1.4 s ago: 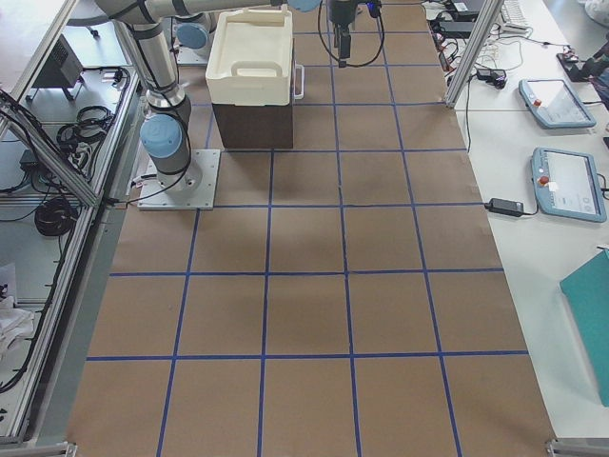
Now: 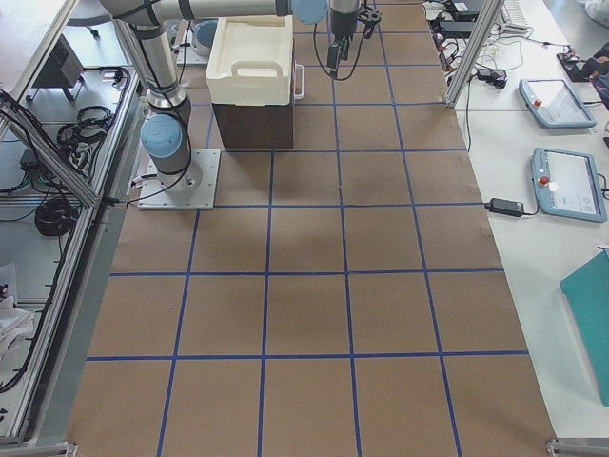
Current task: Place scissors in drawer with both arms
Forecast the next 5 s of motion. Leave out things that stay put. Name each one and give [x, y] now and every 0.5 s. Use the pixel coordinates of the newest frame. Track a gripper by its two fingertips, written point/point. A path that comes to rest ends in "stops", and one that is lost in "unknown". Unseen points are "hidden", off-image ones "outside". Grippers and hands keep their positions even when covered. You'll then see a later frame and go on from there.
robot's left gripper: outside outside [357, 2]/outside [358, 6]/[341, 3] [358, 10]/[341, 8] [361, 12]/[345, 12] [361, 14]/[346, 14] [360, 16]/[344, 15] [359, 17]/[344, 16] [355, 18]/[345, 17] [351, 17]/[349, 17]
robot's right gripper: [343, 60]/[334, 76] [345, 68]/[324, 77] [344, 72]/[321, 76] [341, 77]/[318, 77] [334, 79]/[312, 76] [327, 82]/[305, 77] [323, 86]/[302, 79] [321, 87]/[300, 80] [319, 90]/[299, 82] stops

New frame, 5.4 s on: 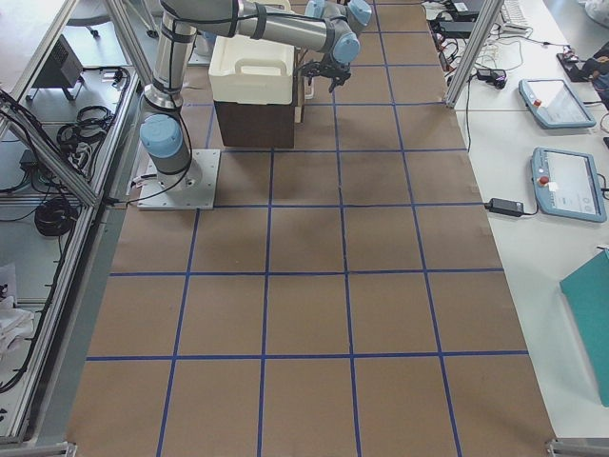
wooden drawer with white handle: [279, 86] [286, 87] [290, 87] [294, 88] [299, 88] [304, 89] [310, 89] [312, 89] stops
robot's left gripper: [351, 17]/[350, 17] [352, 18]/[347, 18] [356, 17]/[342, 16] [357, 16]/[341, 15] [355, 16]/[343, 15] [352, 17]/[345, 16] [352, 15]/[346, 14] [355, 7]/[348, 6] outside outside outside
robot's right gripper: [328, 92]/[308, 86] [336, 89]/[315, 86] [342, 87]/[321, 86] [346, 87]/[325, 86] [351, 86]/[330, 86] [356, 87]/[336, 88] [361, 88]/[340, 90] [363, 88]/[343, 90] stops

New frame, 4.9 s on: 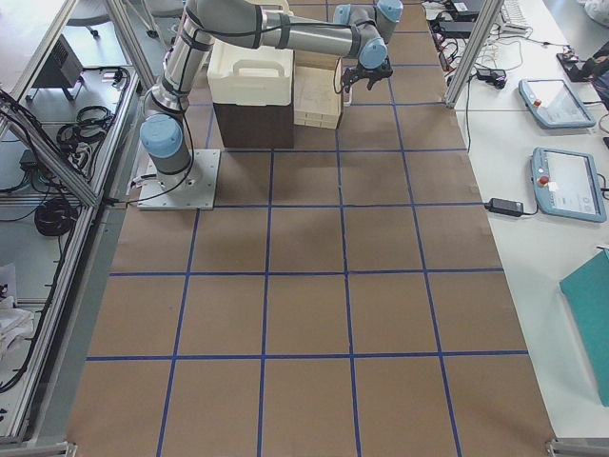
orange and grey scissors: hidden hidden hidden hidden hidden hidden [322, 64] [321, 70] [320, 76] [320, 79] [319, 81]
robot's left gripper: outside outside [333, 1]/outside [325, 20]/[316, 18] [328, 38]/[319, 36] [328, 59]/[318, 58] [327, 68]/[317, 68] [325, 75]/[316, 74] [324, 81]/[315, 80] [324, 82]/[315, 81] [332, 75]/[308, 73]
robot's right gripper: [368, 90]/[347, 92] [368, 82]/[347, 84] [371, 70]/[350, 76] [376, 70]/[357, 82] [368, 75]/[357, 89] [360, 64]/[355, 81] [349, 52]/[349, 71] [342, 51]/[343, 71] [336, 51]/[337, 71] stops

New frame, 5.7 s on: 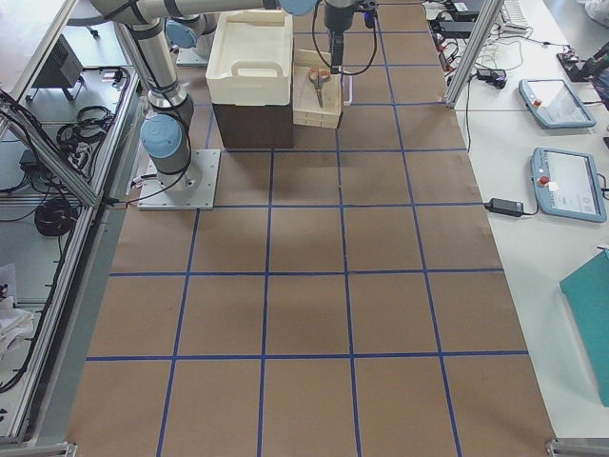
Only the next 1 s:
robot's left gripper: [339, 17]/[316, 19] outside outside

